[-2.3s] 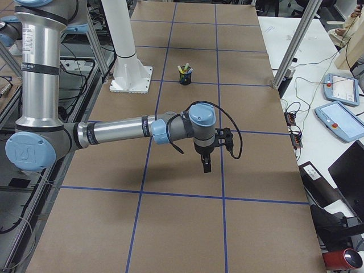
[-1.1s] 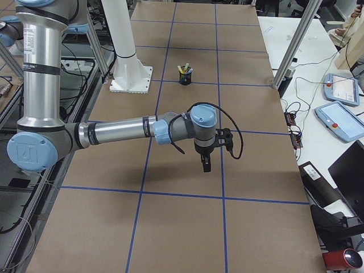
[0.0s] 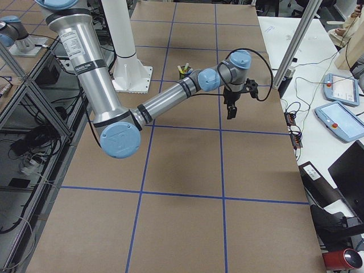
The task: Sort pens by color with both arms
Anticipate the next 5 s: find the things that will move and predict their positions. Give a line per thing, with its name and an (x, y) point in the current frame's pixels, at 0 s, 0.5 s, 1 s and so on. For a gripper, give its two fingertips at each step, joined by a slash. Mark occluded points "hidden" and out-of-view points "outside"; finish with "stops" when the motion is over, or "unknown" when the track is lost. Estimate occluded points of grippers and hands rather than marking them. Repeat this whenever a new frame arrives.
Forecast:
robot's right gripper: (225, 105)/(229, 119) (221, 82)/(221, 94) (216, 67)/(215, 79) (210, 63)/(211, 74) (207, 55)/(209, 64) (203, 57)/(206, 65) (197, 62)/(200, 70) (195, 65)/(197, 72) (191, 67)/(193, 73) (190, 68)/(192, 74) (190, 71)/(191, 73)

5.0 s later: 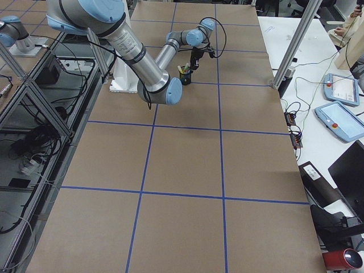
blue marker pen: (187, 76) (187, 74) (187, 72) (189, 70) (195, 68) (200, 68) (206, 73) (208, 78) (209, 82) (210, 88) (212, 95)
robot's right gripper: (190, 71)/(191, 73) (190, 71)/(190, 73) (189, 68)/(189, 70) (193, 65)/(193, 66) (201, 62)/(201, 64) (204, 59)/(205, 61) (211, 67)/(212, 69) (217, 73)/(217, 74) (214, 76)/(215, 78) (212, 79)/(213, 81) (212, 75)/(214, 82)

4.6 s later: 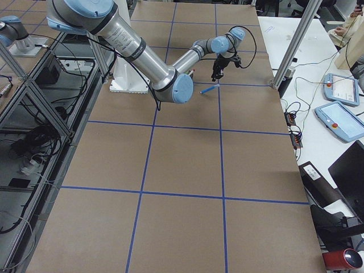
blue marker pen: (210, 89) (212, 96) (213, 100) stops
robot's left gripper: outside outside outside (211, 6)/(209, 9) (208, 19)/(209, 22) (206, 31)/(208, 35) (204, 42)/(206, 48) (201, 55)/(203, 62) (198, 64)/(200, 71) (197, 66)/(199, 73) (195, 68)/(196, 75)
robot's right gripper: (212, 79)/(213, 81) (213, 73)/(215, 82) (216, 75)/(219, 86) (223, 75)/(224, 87) (223, 78)/(225, 89) (221, 77)/(223, 88) stops

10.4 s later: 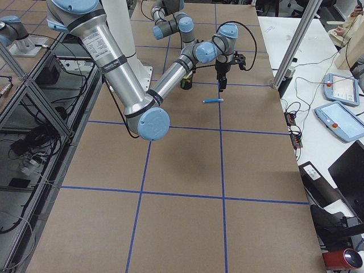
white marker with red cap: (188, 78) (188, 78) (188, 78) (189, 74) hidden hidden hidden (211, 73) (211, 77) (210, 80) (210, 84)
robot's left gripper: (194, 70)/(194, 74) (195, 70)/(194, 73) (195, 71)/(195, 72) (194, 69)/(194, 70) (194, 63)/(194, 65) (203, 53)/(203, 54) (214, 54)/(214, 55) (220, 65)/(221, 66) (219, 72)/(219, 74) (216, 76)/(216, 77) (216, 78)/(216, 79)

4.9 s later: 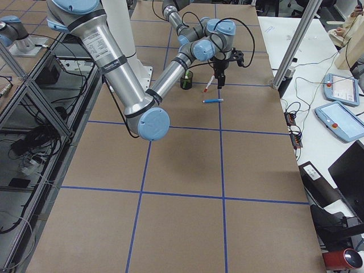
white marker with red cap: (209, 83) (213, 87) (216, 91) (220, 94) stops
robot's left gripper: (216, 78)/(216, 79) (216, 77)/(217, 80) (211, 73)/(211, 76) (202, 61)/(201, 64) (199, 58)/(198, 61) (197, 54)/(195, 57) (199, 46)/(198, 49) (200, 42)/(198, 45) (200, 42)/(199, 44) (202, 40)/(200, 43) (205, 35)/(203, 38)
robot's right gripper: (217, 77)/(219, 89) (216, 77)/(219, 89) (216, 76)/(219, 88) (217, 76)/(219, 87) (218, 76)/(219, 87) (216, 68)/(215, 78) (218, 58)/(212, 68) (211, 58)/(205, 67) (202, 57)/(199, 66) (201, 57)/(193, 64) (195, 65)/(185, 69)

